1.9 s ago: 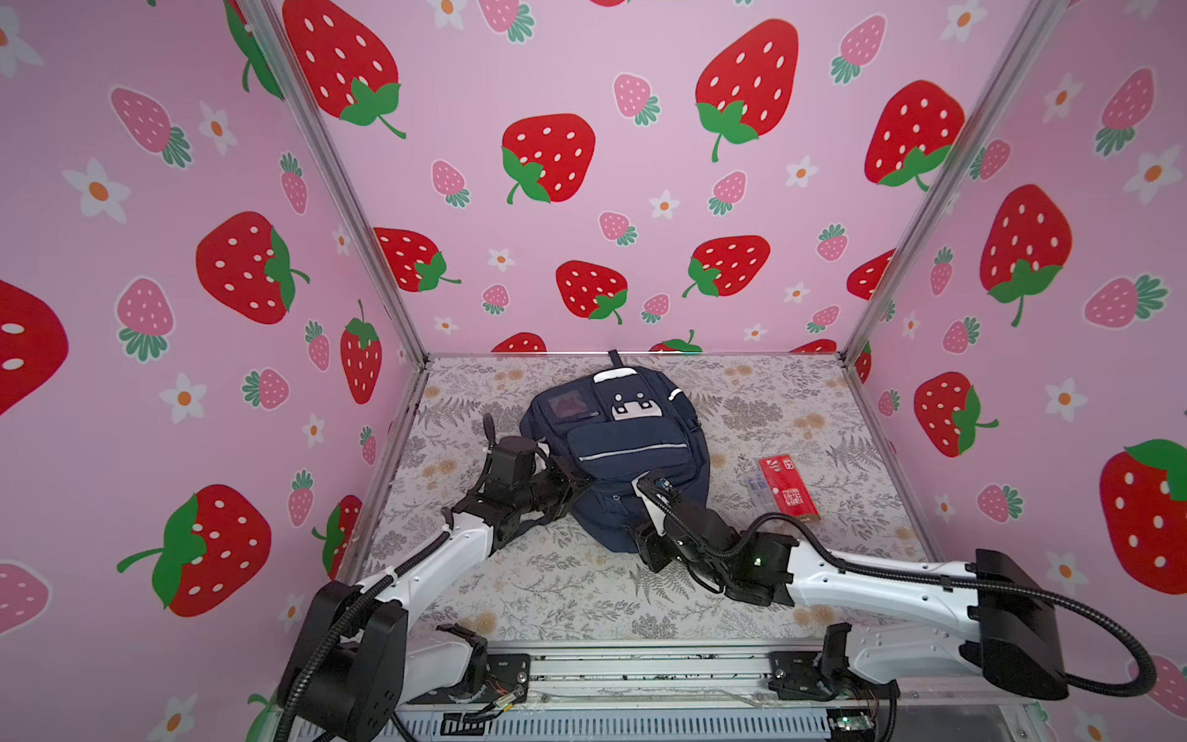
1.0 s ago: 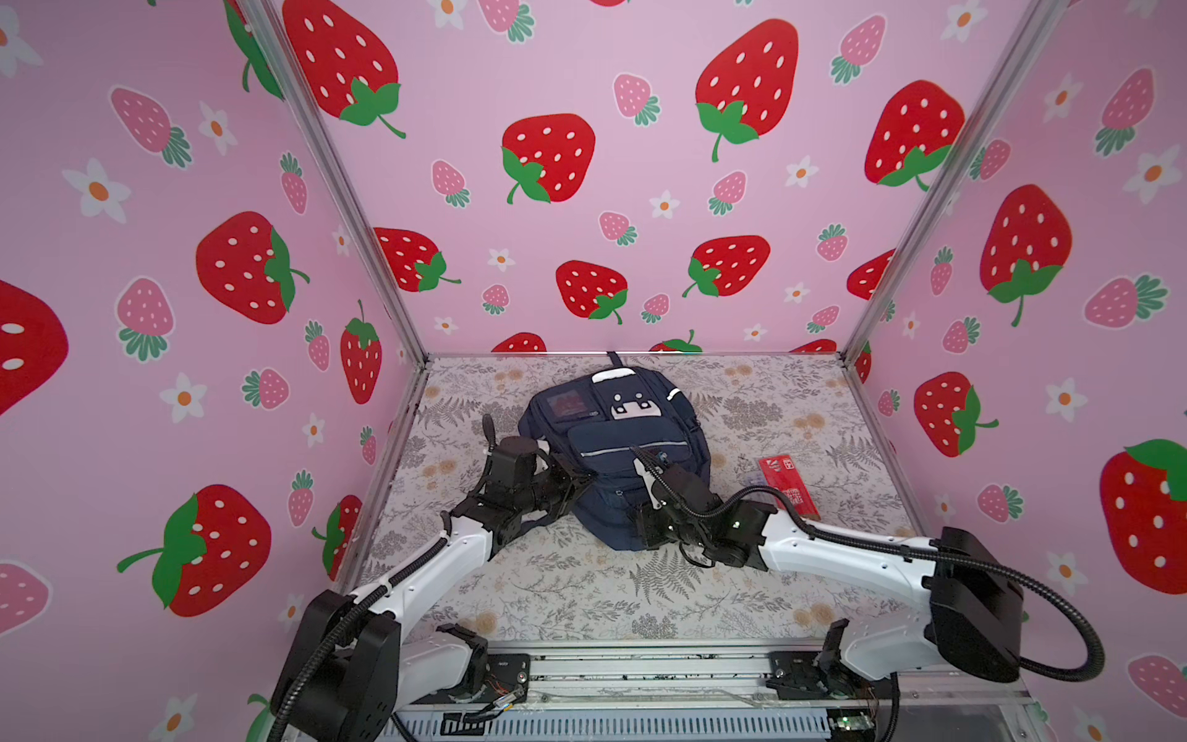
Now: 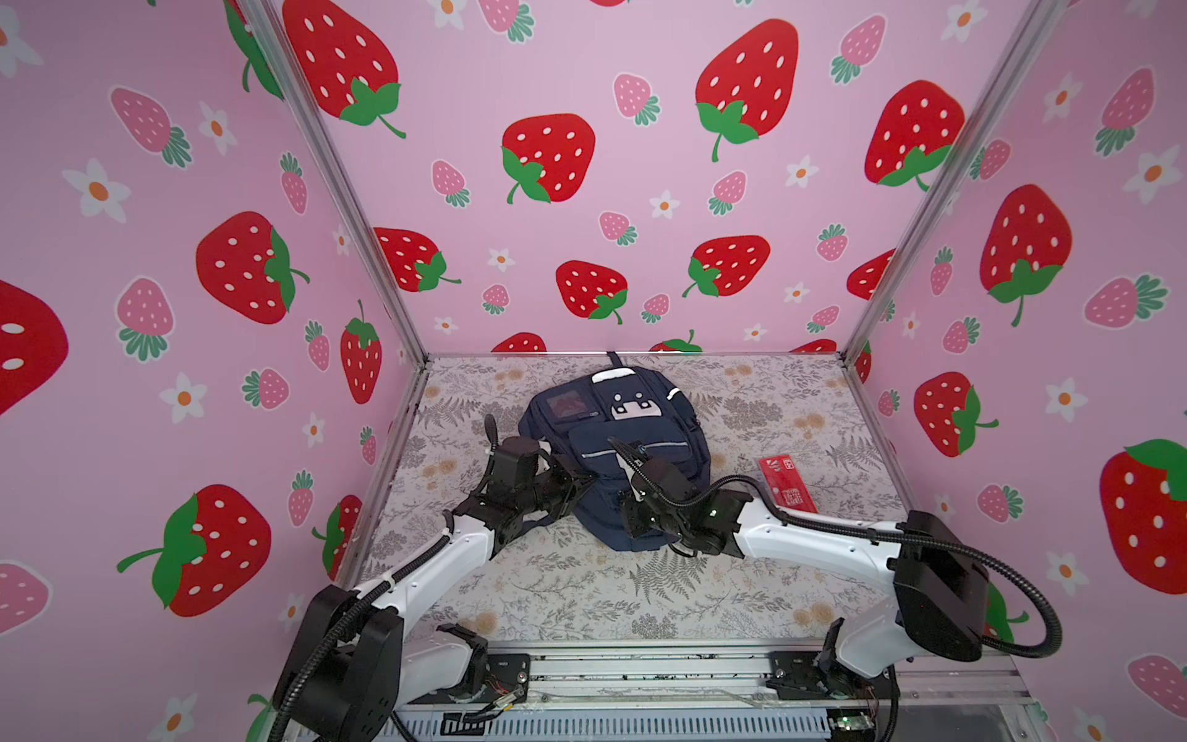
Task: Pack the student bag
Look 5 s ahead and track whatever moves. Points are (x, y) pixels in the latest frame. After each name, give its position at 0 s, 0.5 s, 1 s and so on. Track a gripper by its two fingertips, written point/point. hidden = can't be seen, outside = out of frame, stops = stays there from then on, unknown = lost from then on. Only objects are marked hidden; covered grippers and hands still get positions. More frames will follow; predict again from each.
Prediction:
robot's left gripper: (594, 475)/(595, 474) (587, 474)/(587, 473) (561, 470)/(563, 468) (554, 465)/(575, 451) (602, 524)/(631, 504) (596, 509)/(614, 488) (601, 496)/(602, 496) (573, 490)/(574, 489) stops
robot's right gripper: (621, 500)/(623, 500) (644, 498)/(646, 498) (652, 502)/(654, 502) (643, 516)/(645, 516) (643, 515)/(645, 515) (636, 522)/(638, 521) (636, 522)/(638, 521) (671, 497)/(673, 496) (687, 472)/(688, 471) (684, 458)/(685, 458) (680, 461)/(684, 460)

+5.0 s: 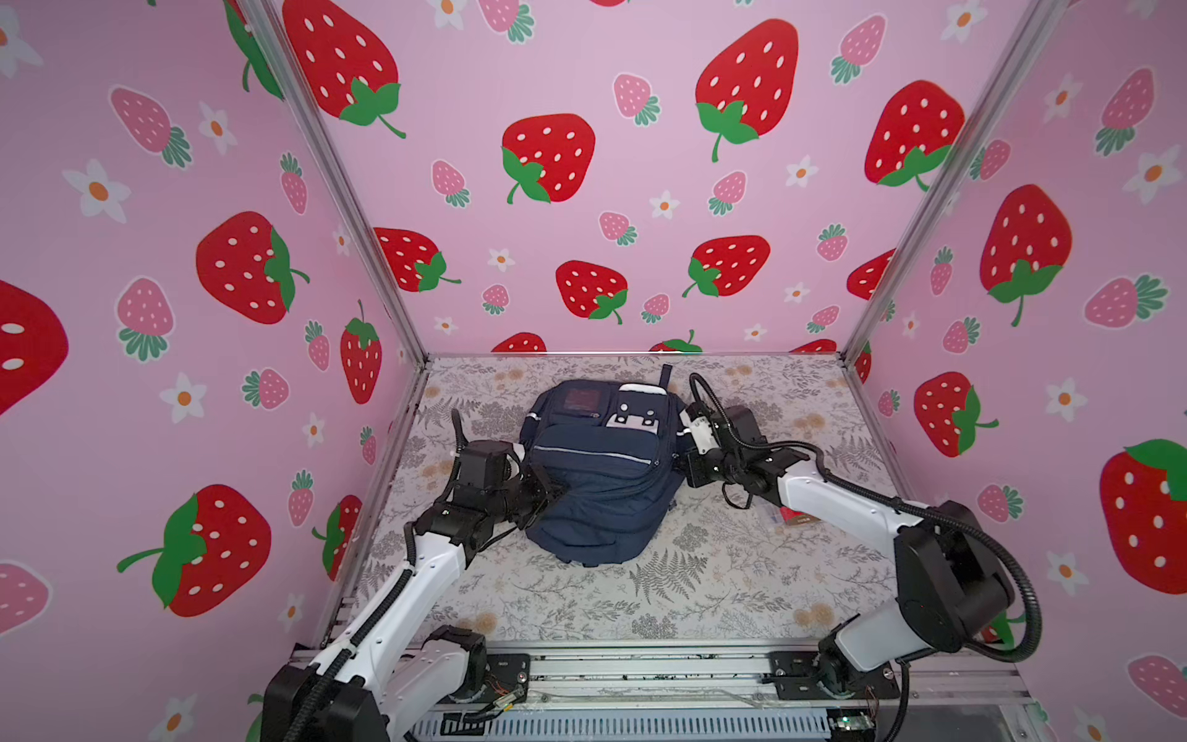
robot's left gripper: (565, 486)/(566, 485) (567, 488)/(567, 487) (567, 489)/(567, 488) (567, 489)/(567, 488) (567, 490)/(568, 489) (567, 491)/(568, 489) (574, 477)/(597, 468) (597, 491)/(617, 512) (596, 482)/(613, 505) (593, 482)/(608, 503) (589, 490)/(599, 503)
robot's right gripper: (680, 461)/(684, 460) (711, 454)/(727, 453) (694, 466)/(714, 464) (683, 481)/(705, 476) (675, 470)/(696, 466) (671, 463)/(690, 457) (669, 473)/(684, 468) (688, 458)/(705, 457) (691, 460)/(710, 459) (689, 463)/(707, 463) (682, 462)/(699, 462)

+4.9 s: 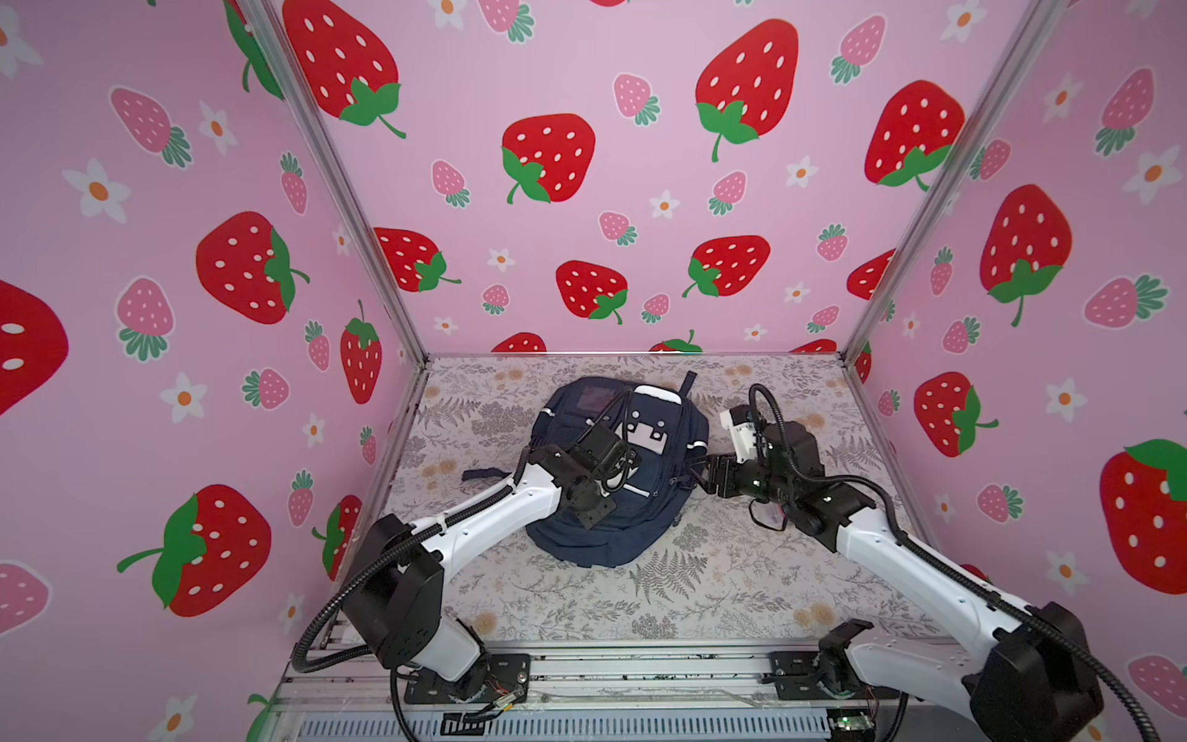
robot's left gripper: (587, 491)/(602, 511) (595, 476)/(596, 477) (600, 476)/(602, 477) (606, 478)/(607, 479) (611, 479)/(612, 480) (604, 474)/(605, 474) (600, 471)/(601, 472) (604, 471)/(605, 472) stops
robot's right gripper: (685, 464)/(702, 464) (667, 468)/(680, 467) (665, 452)/(676, 453) (662, 448)/(670, 451) (659, 450)/(663, 452) (656, 461)/(658, 462) (645, 465)/(646, 465) (636, 460)/(647, 458) (640, 456)/(653, 453) (636, 468)/(652, 463) (644, 470)/(648, 469)

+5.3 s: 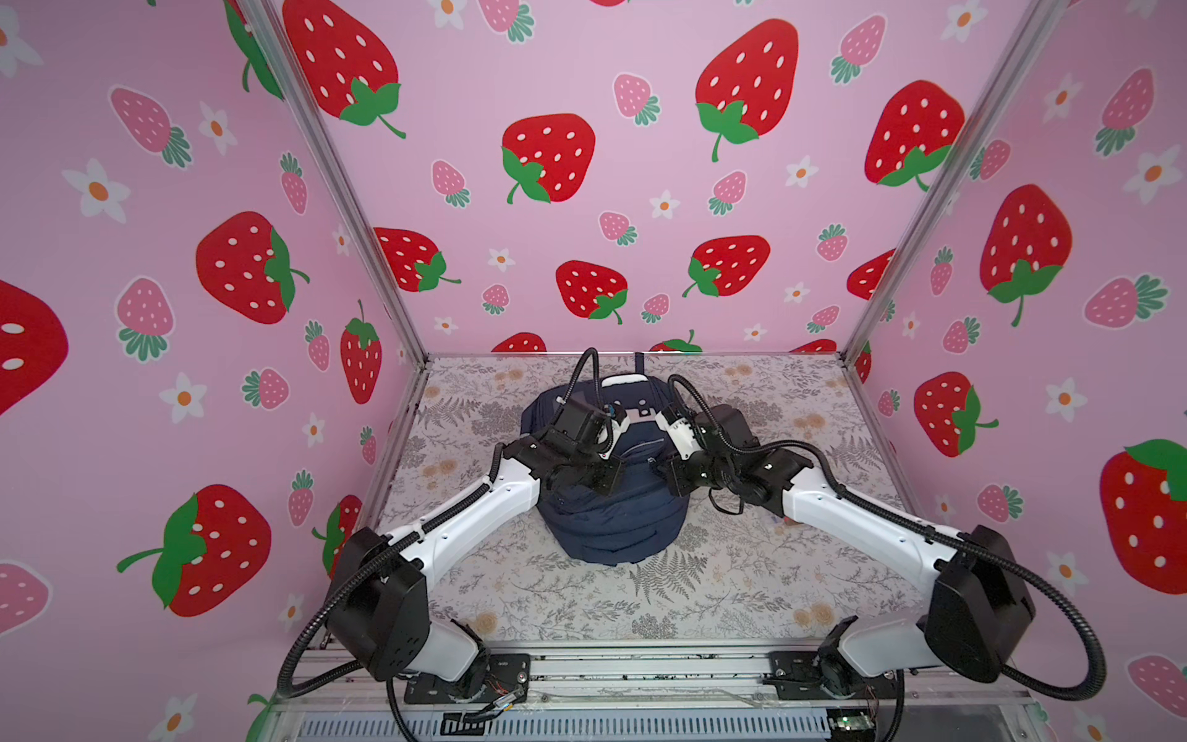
robot's left gripper: (618, 468)/(620, 469) (596, 435)/(623, 438) (532, 467)/(546, 455) (553, 471)/(563, 459) (554, 468)/(565, 452) (565, 451)/(566, 450) (568, 451)/(568, 449) (572, 438)/(572, 436) (571, 444)/(571, 442) (570, 447)/(574, 436) (554, 442)/(567, 432)
robot's right gripper: (651, 470)/(652, 469) (650, 472)/(651, 471) (652, 475)/(653, 475) (652, 470)/(654, 469) (655, 471)/(657, 471) (655, 480)/(656, 479) (606, 492)/(607, 491) (584, 487)/(585, 486) (576, 488)/(577, 487) (580, 478)/(604, 469) (705, 451)/(739, 454)

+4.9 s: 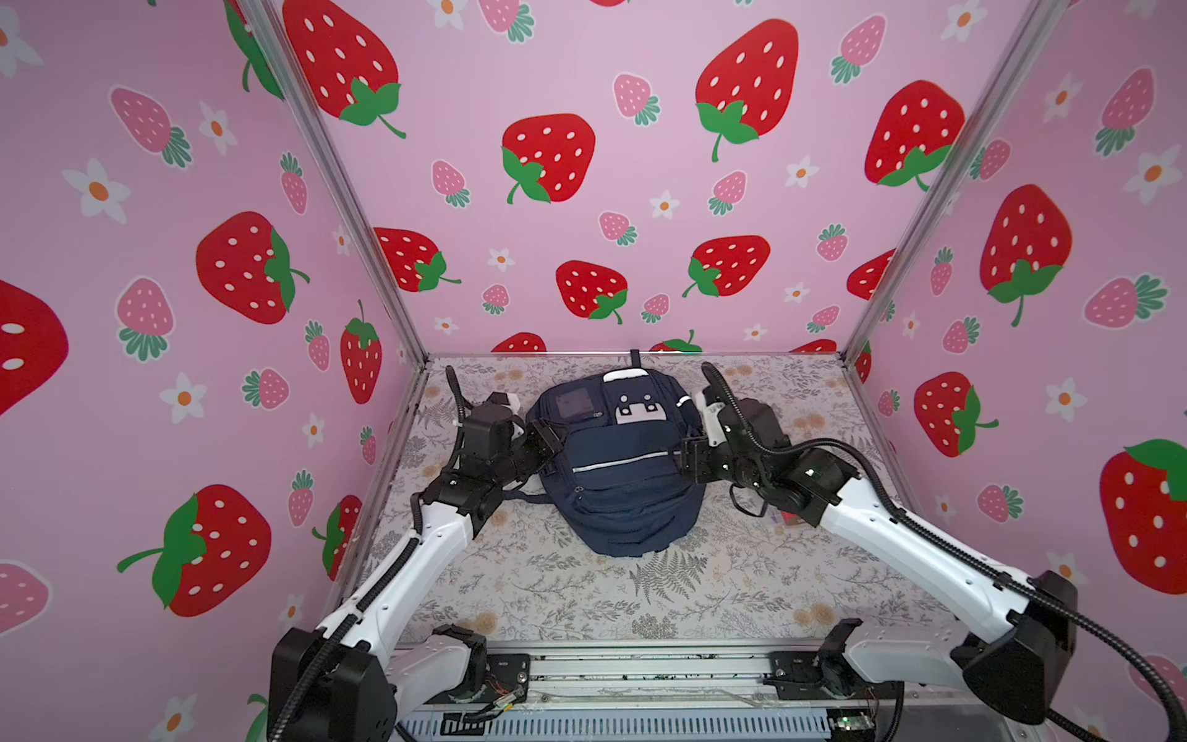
clear plastic pencil case: (757, 486) (757, 486) (757, 486) (757, 486) (757, 486) (755, 487) (753, 489) (715, 478) (668, 463) (635, 450) (621, 440)
robot's left gripper: (556, 438)/(568, 427) (570, 449)/(583, 440) (581, 458)/(596, 452) (600, 462)/(615, 458) (600, 463)/(616, 459) (602, 465)/(617, 461) (603, 464)/(619, 460) (616, 442)/(631, 436) (632, 441)/(641, 434) (631, 438)/(635, 434) (597, 430)/(600, 425)
robot's right gripper: (672, 449)/(702, 447) (762, 498)/(795, 512) (754, 502)/(779, 511) (751, 508)/(774, 512) (746, 511)/(770, 512) (741, 511)/(764, 511) (737, 506)/(755, 506) (708, 464)/(726, 461) (642, 476)/(657, 466) (637, 473)/(653, 462) (641, 456)/(670, 443)

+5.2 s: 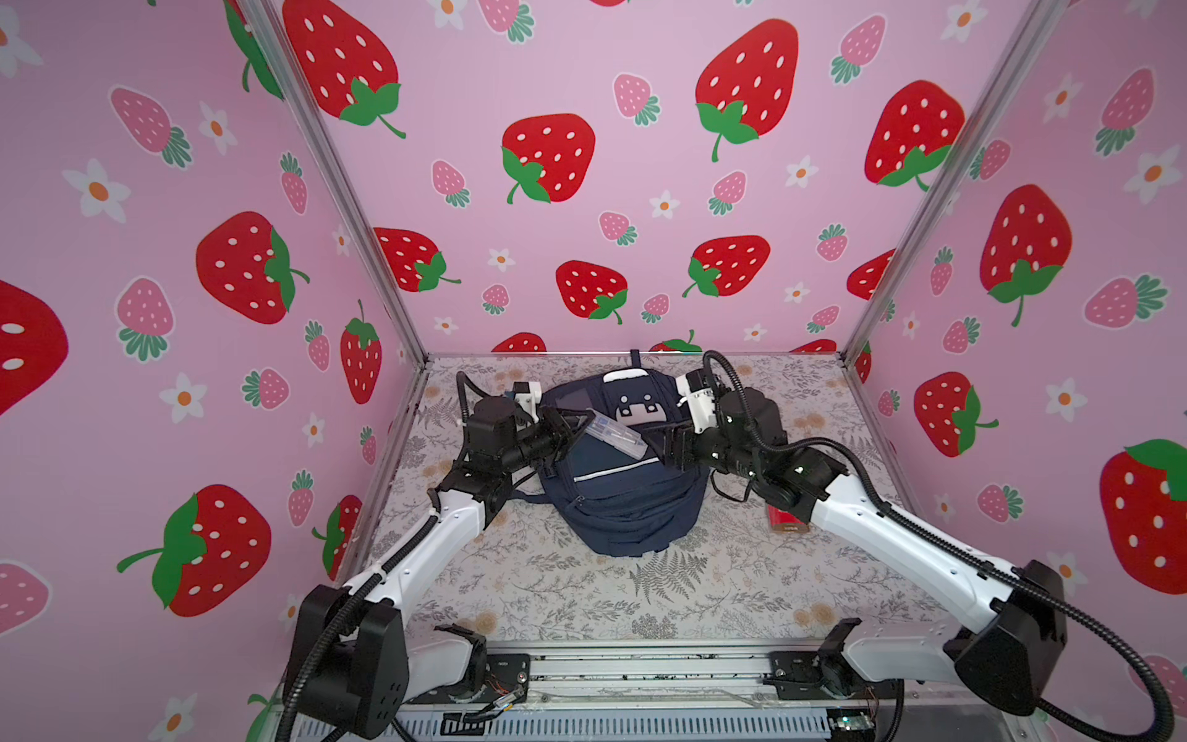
clear plastic pencil case: (616, 436) (613, 433) (611, 430) (608, 427) (647, 435) (687, 443) (717, 450) (715, 454) (713, 459) (678, 479) (643, 478)
robot's left gripper: (589, 418)/(591, 413) (581, 413)/(582, 408) (579, 408)/(580, 403) (581, 416)/(582, 411) (589, 442)/(597, 430) (586, 464)/(612, 466) (616, 478)/(639, 494) (622, 480)/(629, 485) (620, 476)/(621, 477) (615, 460)/(615, 460) (616, 461)/(617, 461)
robot's right gripper: (643, 432)/(665, 428) (637, 438)/(643, 443) (632, 435)/(638, 444) (633, 436)/(634, 440) (640, 438)/(642, 441) (711, 429)/(713, 431) (743, 460)/(746, 463) (745, 462)/(749, 465) (743, 465)/(746, 468) (703, 488)/(707, 489) (661, 476)/(664, 478)

